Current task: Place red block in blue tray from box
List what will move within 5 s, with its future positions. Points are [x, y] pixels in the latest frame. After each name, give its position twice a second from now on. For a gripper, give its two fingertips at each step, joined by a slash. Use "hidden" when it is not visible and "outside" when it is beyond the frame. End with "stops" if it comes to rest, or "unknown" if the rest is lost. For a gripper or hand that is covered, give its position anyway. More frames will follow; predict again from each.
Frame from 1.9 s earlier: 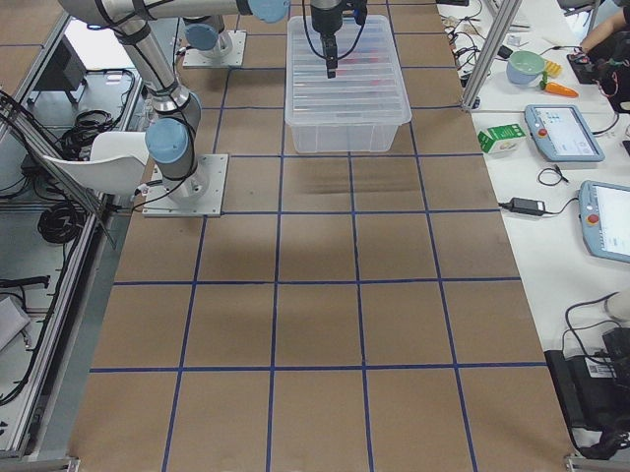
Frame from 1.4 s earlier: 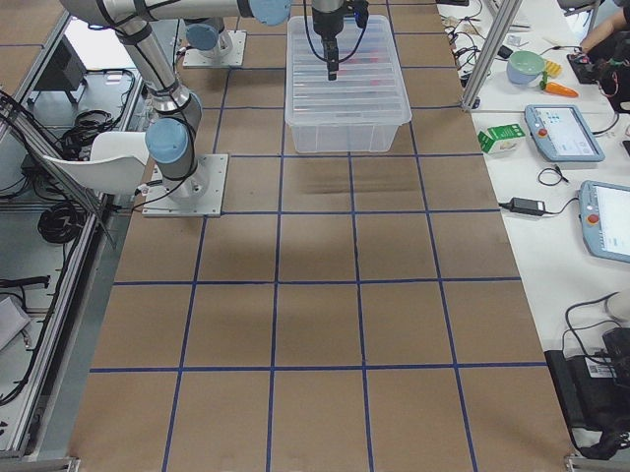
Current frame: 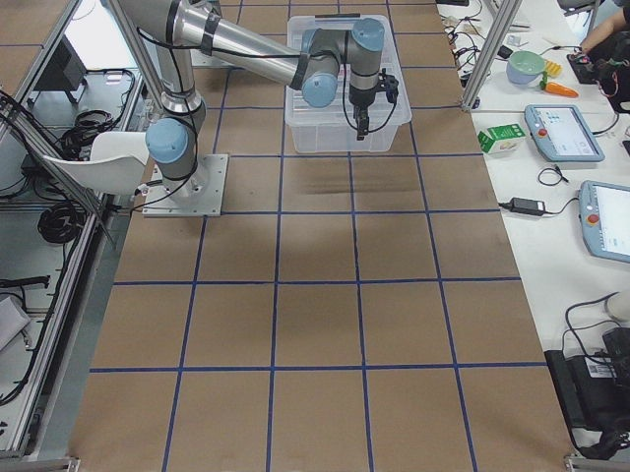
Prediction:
clear ribbed plastic lid: [345, 68] [346, 74] [346, 81] [347, 91] [347, 104] [348, 109] stops
robot's left gripper: outside outside outside outside outside outside outside [333, 4]/[335, 15] [333, 18]/[334, 28] [336, 32]/[337, 42] [336, 44]/[337, 53]
robot's right gripper: [357, 118]/[360, 139] [360, 124]/[363, 145] [362, 135]/[365, 157] [363, 148]/[366, 170] [362, 164]/[364, 187] [361, 171]/[362, 196] [361, 171]/[362, 196] [369, 156]/[370, 181] [357, 118]/[358, 143] [349, 102]/[349, 126] [346, 70]/[350, 92]

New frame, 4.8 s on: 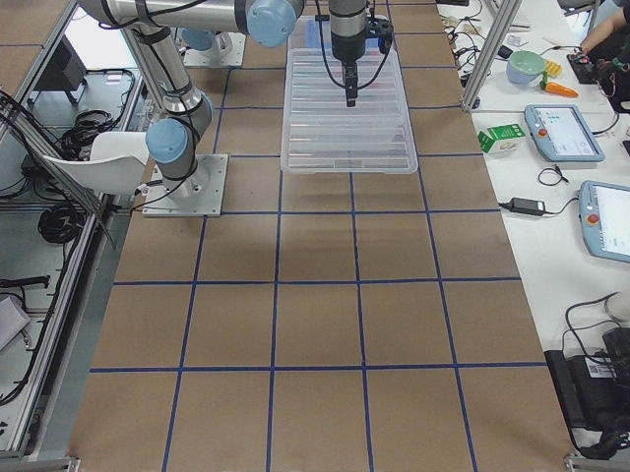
robot's left gripper: [335, 40]/[336, 50] [337, 49]/[337, 58] [335, 57]/[336, 67] [333, 63]/[334, 72] [334, 69]/[334, 73] [337, 61]/[338, 65] [341, 34]/[342, 38] outside/[345, 2] outside [340, 4]/[341, 7] [337, 17]/[337, 21]
robot's right gripper: [349, 82]/[352, 104] [342, 61]/[347, 81] stops

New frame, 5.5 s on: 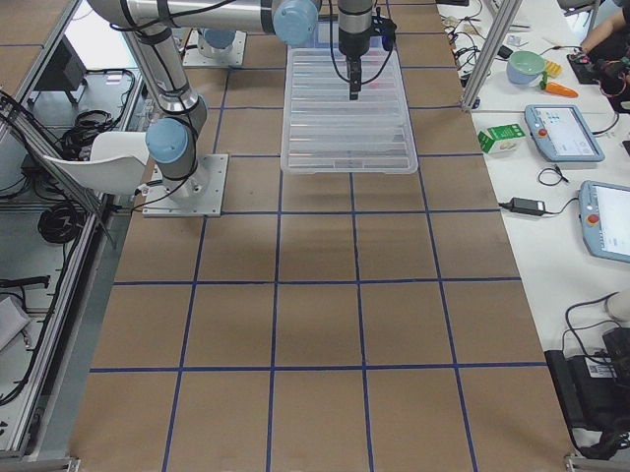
clear ribbed plastic lid: [348, 110] [348, 110] [348, 110] [348, 109] [348, 107] [347, 100] [346, 87] [346, 73] [345, 68] stops
robot's left gripper: [338, 25]/[339, 28] [340, 26]/[341, 31] [345, 10]/[346, 19] outside outside outside outside stops
robot's right gripper: [352, 79]/[354, 101] [359, 135]/[364, 160] [363, 171]/[366, 196] [355, 175]/[358, 201] [348, 176]/[349, 202] [350, 167]/[351, 192] [351, 149]/[354, 172] [352, 130]/[356, 152] [351, 124]/[356, 145] [362, 117]/[368, 138] [356, 82]/[361, 103]

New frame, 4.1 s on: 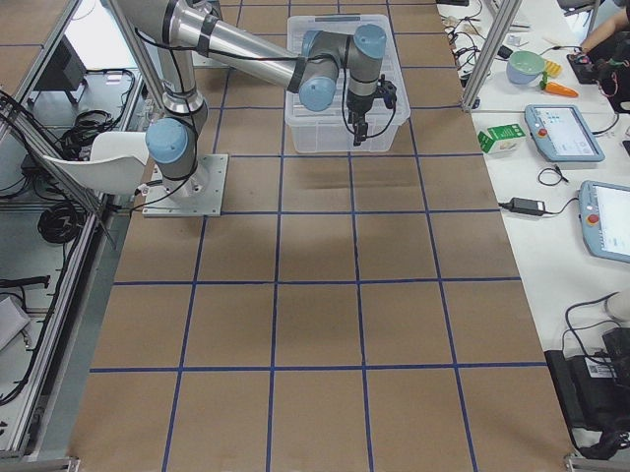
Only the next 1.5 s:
robot's right gripper: [352, 123]/[357, 144] [366, 111]/[372, 132] [352, 76]/[357, 96] [344, 54]/[348, 73]

